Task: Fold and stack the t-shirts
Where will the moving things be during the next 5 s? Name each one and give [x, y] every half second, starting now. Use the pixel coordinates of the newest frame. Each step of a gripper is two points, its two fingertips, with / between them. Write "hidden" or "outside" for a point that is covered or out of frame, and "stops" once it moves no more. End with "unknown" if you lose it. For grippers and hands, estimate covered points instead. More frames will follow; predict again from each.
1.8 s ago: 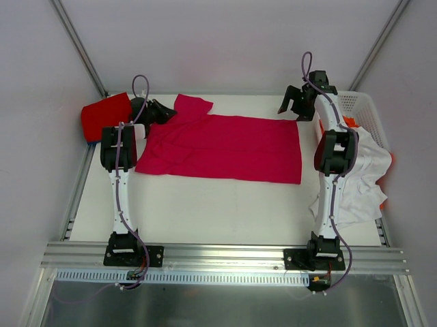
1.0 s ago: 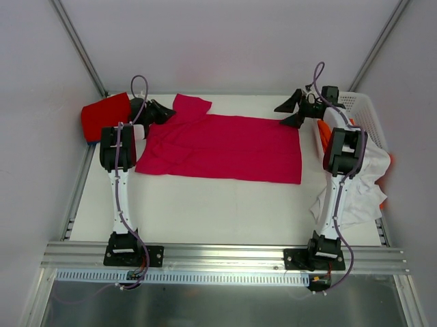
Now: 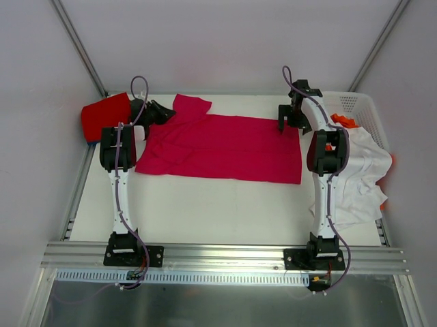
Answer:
robot's left gripper: [175, 112]/[175, 112] [175, 112]/[175, 112] [175, 112]/[175, 112] [175, 112]/[175, 112] [175, 112]/[175, 112] [175, 112]/[175, 112] [175, 112]/[175, 112] [174, 112]/[174, 112] [174, 113]/[175, 112] [176, 113]/[176, 113] [181, 84]/[181, 84]
robot's right gripper: [284, 133]/[304, 134] [284, 131]/[304, 132] [283, 128]/[303, 128] [286, 114]/[307, 116] [276, 113]/[294, 118] [280, 117]/[290, 121] [283, 125]/[298, 129] [289, 130]/[300, 130] [290, 136]/[291, 136] [294, 136]/[294, 136] [298, 134]/[299, 134]

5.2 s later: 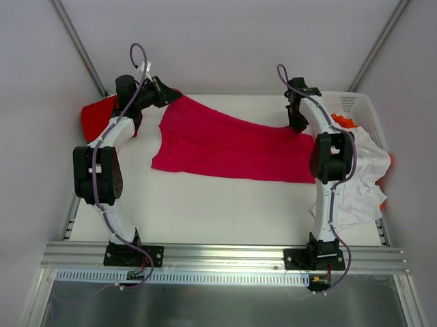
magenta t-shirt: [225, 146] [231, 158] [233, 161] [234, 162] [228, 165] [227, 166] [227, 166] [227, 166] [227, 166] [227, 165] [226, 161]
robot's left gripper: [182, 94]/[183, 93] [189, 123]/[190, 123] [184, 136]/[184, 136] [172, 153]/[172, 153] [156, 156]/[157, 156] [156, 155]/[156, 155] [156, 155]/[156, 155] [156, 155]/[156, 155] [155, 156]/[156, 155] [157, 144]/[157, 144] [168, 127]/[168, 127]
robot's right gripper: [300, 132]/[300, 132] [298, 143]/[298, 143] [293, 169]/[312, 164] [298, 170]/[321, 165] [282, 144]/[306, 143] [278, 162]/[300, 162] [277, 159]/[299, 159] [278, 152]/[295, 152] [285, 156]/[285, 156] [284, 141]/[284, 141] [287, 131]/[287, 131]

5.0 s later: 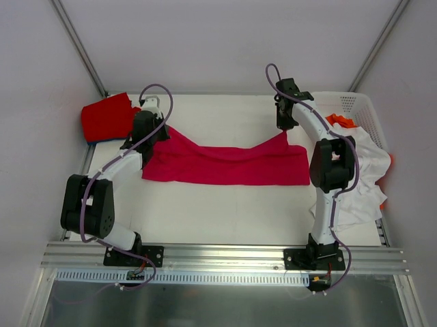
magenta t-shirt: [226, 162] [225, 153] [225, 149] [225, 148] [225, 151] [224, 155] [224, 158] [225, 162] stops
robot's left gripper: [167, 127]/[167, 127] [168, 113]/[168, 113] [169, 102]/[169, 102] [169, 99]/[170, 99] [164, 113]/[165, 113] [162, 117]/[163, 117] [162, 126]/[162, 126] [163, 132]/[163, 132] [149, 143]/[171, 149] [143, 131]/[167, 127] [159, 163]/[175, 149]
robot's right gripper: [286, 130]/[286, 130] [297, 127]/[297, 127] [297, 122]/[297, 122] [295, 116]/[295, 116] [295, 130]/[295, 130] [300, 132]/[300, 132] [301, 147]/[301, 147] [301, 156]/[301, 156] [293, 165]/[316, 167] [296, 157]/[320, 160] [286, 163]/[310, 166]

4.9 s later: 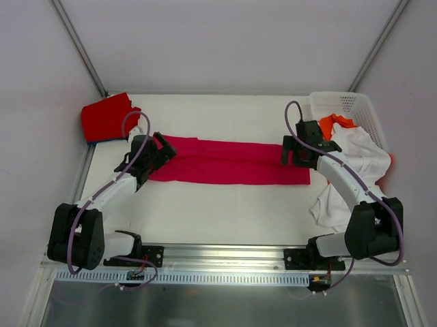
magenta t-shirt: [225, 162] [225, 162] [231, 155] [233, 145] [229, 135] [229, 135] [229, 135] [229, 136] [221, 142] [201, 152] [196, 153]
robot's left gripper: [158, 162]/[175, 149] [163, 172]/[178, 156] [170, 156]/[184, 140] [175, 130]/[189, 116] [184, 98]/[193, 84] [176, 66]/[174, 54] [245, 95]/[263, 99] [255, 161]/[274, 168] [244, 176]/[264, 185] [190, 196]/[213, 201] [174, 167]/[202, 168]
robot's right gripper: [286, 162]/[310, 164] [291, 160]/[316, 164] [297, 160]/[323, 164] [296, 164]/[321, 169] [291, 172]/[316, 177] [286, 177]/[310, 182] [284, 182]/[308, 187] [292, 181]/[317, 187] [292, 183]/[317, 189] [284, 183]/[308, 188] [268, 185]/[292, 186]

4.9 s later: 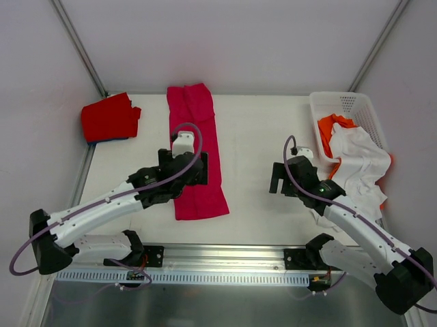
magenta t-shirt: [196, 153] [196, 153] [196, 153] [196, 153] [196, 153] [199, 160] [202, 164] [200, 159] [200, 151] [199, 146] [199, 144]
robot's left gripper: [176, 167]/[203, 169] [155, 212]/[180, 209] [161, 219]/[183, 214] [174, 214]/[185, 211] [180, 215]/[181, 215] [186, 219]/[186, 219] [196, 233]/[197, 233] [198, 210]/[198, 210] [183, 191]/[184, 191] [174, 167]/[175, 167] [182, 154]/[183, 154]
robot's right gripper: [272, 185]/[297, 187] [235, 205]/[256, 201] [211, 211]/[229, 207] [210, 210]/[225, 208] [219, 212]/[220, 212] [223, 219]/[223, 219] [236, 230]/[236, 230] [225, 204]/[225, 204] [220, 178]/[220, 178] [221, 156]/[221, 156] [225, 151]/[225, 151]

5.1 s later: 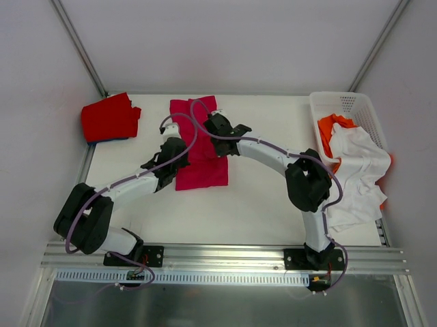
robot's left gripper: [182, 154]/[183, 154] [172, 152]/[175, 151] [159, 150]/[180, 142] [152, 130]/[174, 122] [153, 155]/[175, 147] [153, 154]/[174, 147] [153, 154]/[174, 147] [153, 155]/[174, 147] [153, 155]/[175, 148] [159, 182]/[178, 173] [169, 184]/[185, 174]
robot's right gripper: [224, 151]/[224, 151] [217, 144]/[217, 143] [217, 144]/[238, 139] [216, 142]/[239, 136] [202, 168]/[202, 168] [202, 165]/[202, 165] [204, 157]/[204, 157] [206, 153]/[206, 153] [205, 130]/[226, 127] [238, 153]/[261, 153] [220, 174]/[237, 177]

